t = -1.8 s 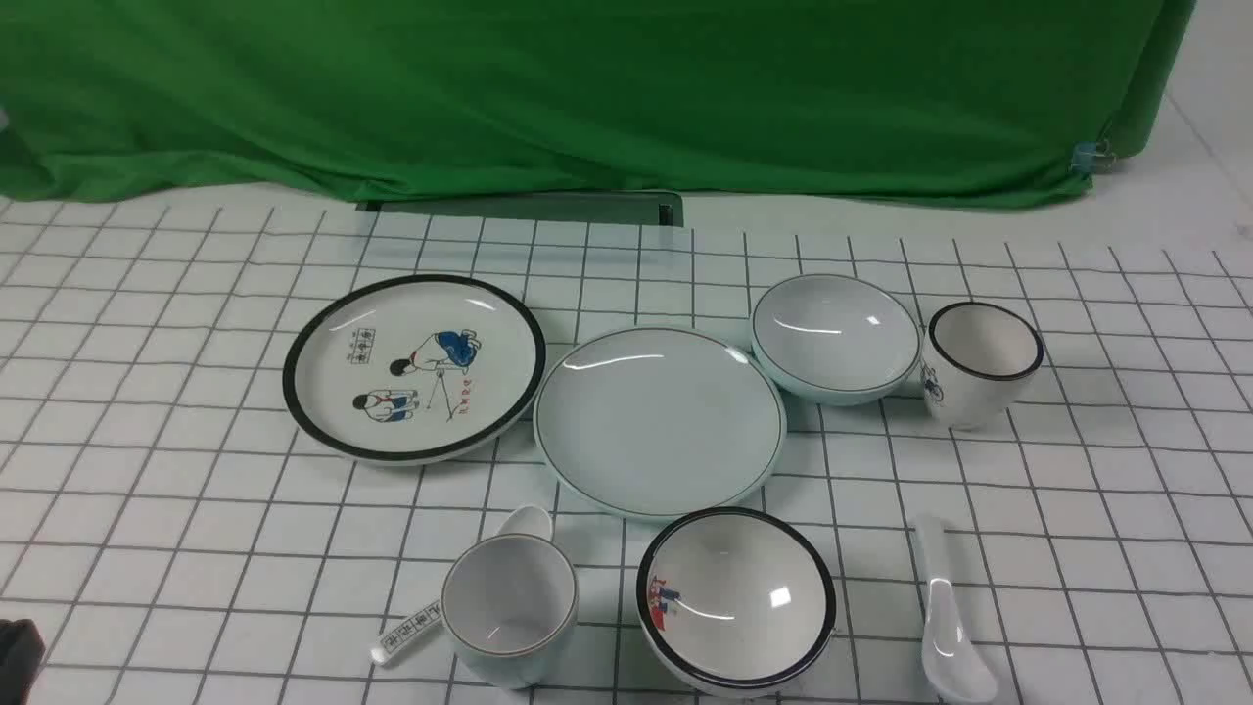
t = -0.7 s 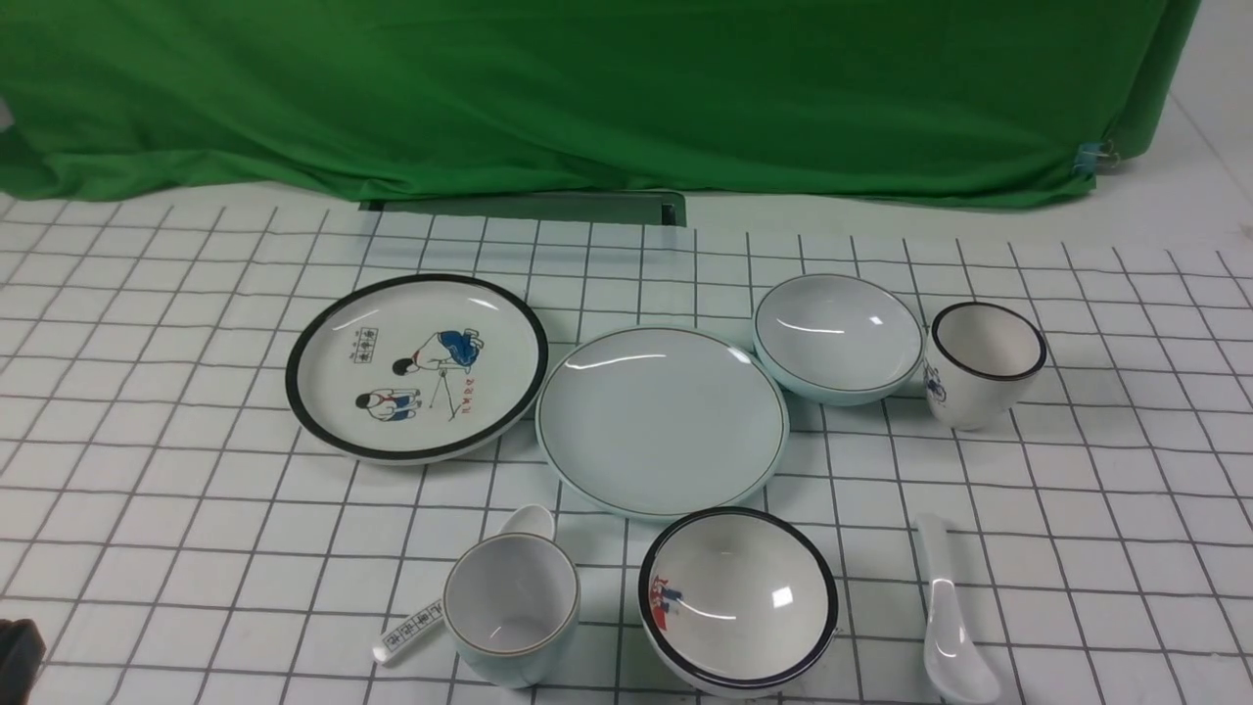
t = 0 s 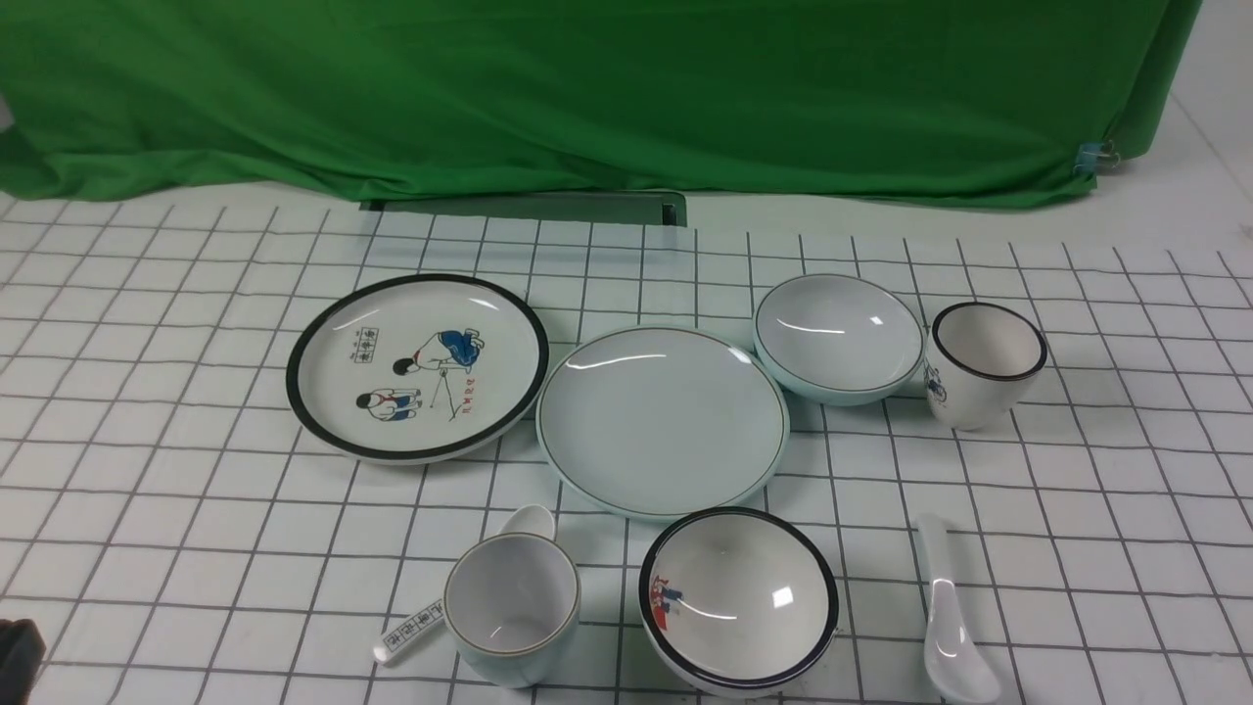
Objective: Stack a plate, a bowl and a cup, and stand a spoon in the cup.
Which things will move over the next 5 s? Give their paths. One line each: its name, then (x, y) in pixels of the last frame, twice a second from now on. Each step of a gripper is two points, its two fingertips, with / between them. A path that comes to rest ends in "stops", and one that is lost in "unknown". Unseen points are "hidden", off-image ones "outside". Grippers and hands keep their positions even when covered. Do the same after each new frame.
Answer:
pale blue bowl: (836, 339) (836, 339) (836, 339) (836, 339) (836, 339) (836, 339) (836, 339) (836, 339) (824, 321) (776, 248) (723, 256)
robot's left gripper: (18, 639)/(20, 639) (6, 618)/(9, 618) (30, 590)/(30, 589) outside (48, 465)/(53, 465) (366, 374)/(371, 377) (497, 315)/(501, 318) (495, 321)/(499, 324) (488, 316)/(492, 319) (444, 328)/(448, 331) (439, 330)/(443, 334)
robot's right gripper: outside outside outside outside outside (1127, 266)/(1129, 265) (956, 238)/(966, 233) (865, 303)/(912, 281) (865, 305)/(877, 300) (815, 172)/(822, 169) (765, 294)/(771, 290)

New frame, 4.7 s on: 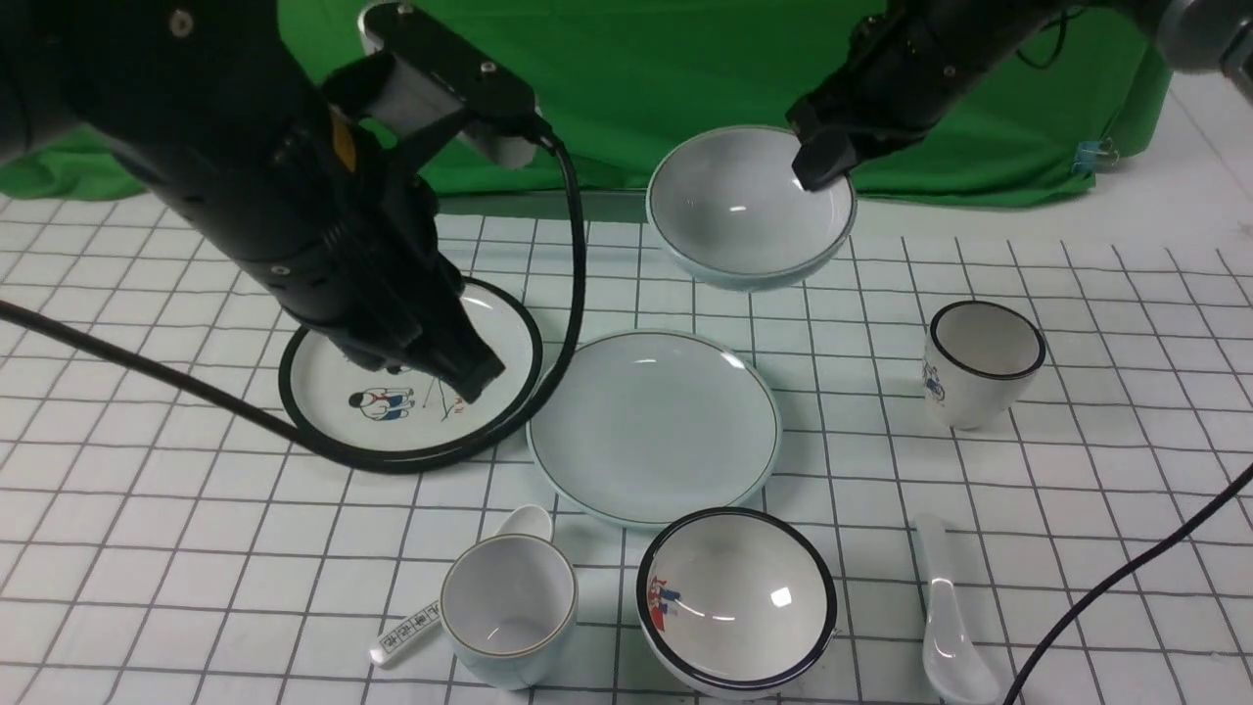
pale blue bowl: (750, 208) (705, 288) (660, 368) (642, 400) stops
pale blue cup: (509, 609) (509, 609) (509, 609) (509, 609) (509, 609) (542, 513) (607, 378) (629, 379) (641, 377) stops
robot's left gripper: (431, 344)/(435, 348) (443, 324)/(447, 328) (461, 297)/(465, 301) (450, 369)/(469, 385) (447, 529)/(518, 582) (488, 527)/(492, 530) (575, 311)/(579, 314) (607, 343)/(611, 345) (570, 193)/(617, 217) (363, 218)/(385, 229) (259, 489)/(259, 489)
robot's right gripper: (804, 175)/(812, 173) (738, 300)/(745, 296) (688, 355)/(701, 348) (750, 351)/(789, 323) (872, 190)/(921, 151) (875, 239)/(922, 200) (881, 238)/(928, 198) (896, 236)/(941, 193) (924, 193)/(977, 150) (1058, 413)/(1099, 378) (939, 494)/(1000, 471)

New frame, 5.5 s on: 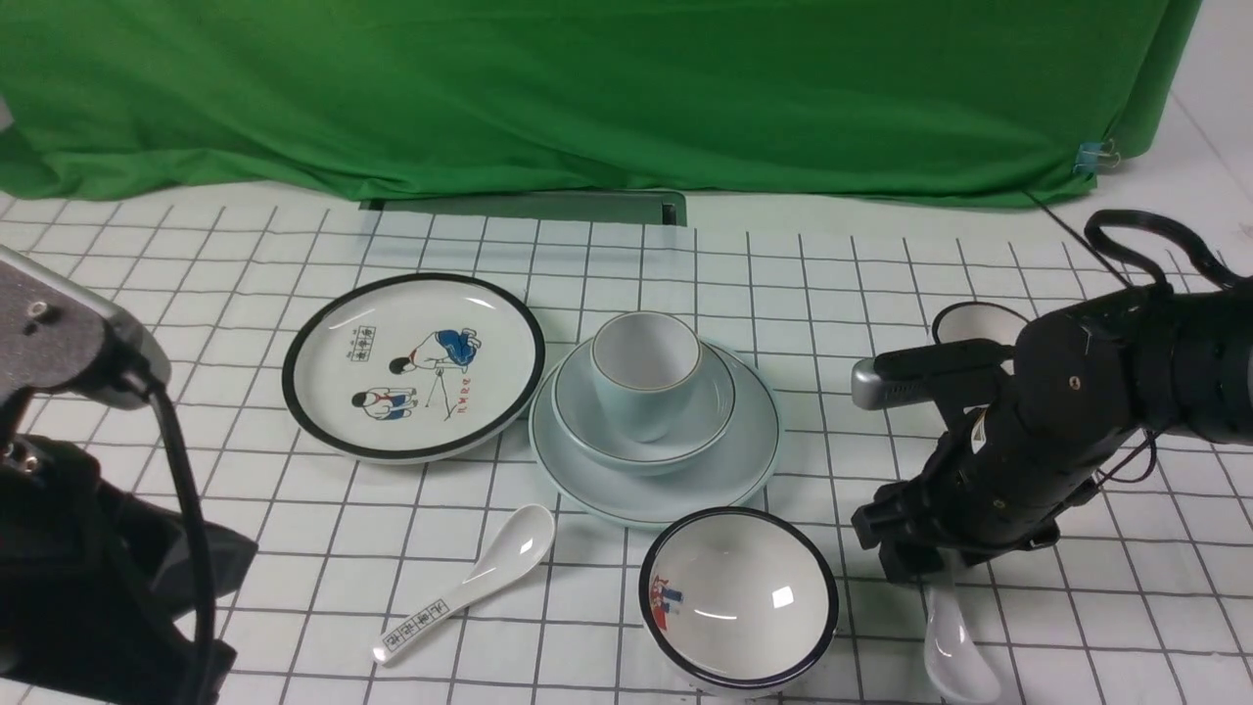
plain white spoon: (952, 617) (840, 489) (728, 361) (637, 270) (630, 325) stops
robot's left gripper: (233, 558)/(234, 558) (232, 547)/(233, 548) (242, 525)/(244, 526) (237, 546)/(238, 547) (237, 546)/(239, 547) (266, 449)/(268, 451) (278, 382)/(281, 384) (281, 364)/(283, 366) stops
robot's right gripper: (889, 568)/(959, 551) (892, 439)/(915, 432) (656, 84)/(684, 75) (608, 212)/(632, 203) (611, 162)/(663, 142) (922, 82)/(932, 76) outside outside outside outside outside

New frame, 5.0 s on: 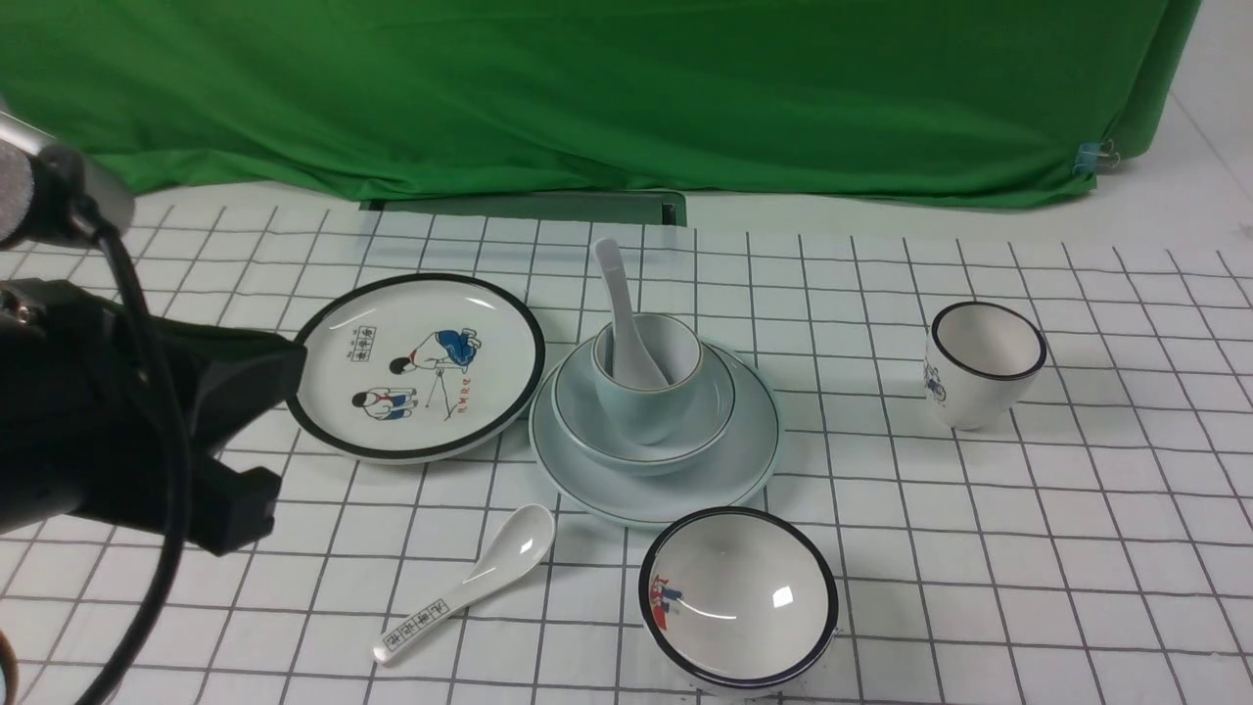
robot's left gripper: (281, 362)/(283, 363) (281, 362)/(283, 363) (169, 374)/(172, 375) (15, 540)/(18, 540) (8, 638)/(11, 638) (32, 640)/(34, 640) (23, 623)/(25, 624) (29, 642)/(31, 643) stops

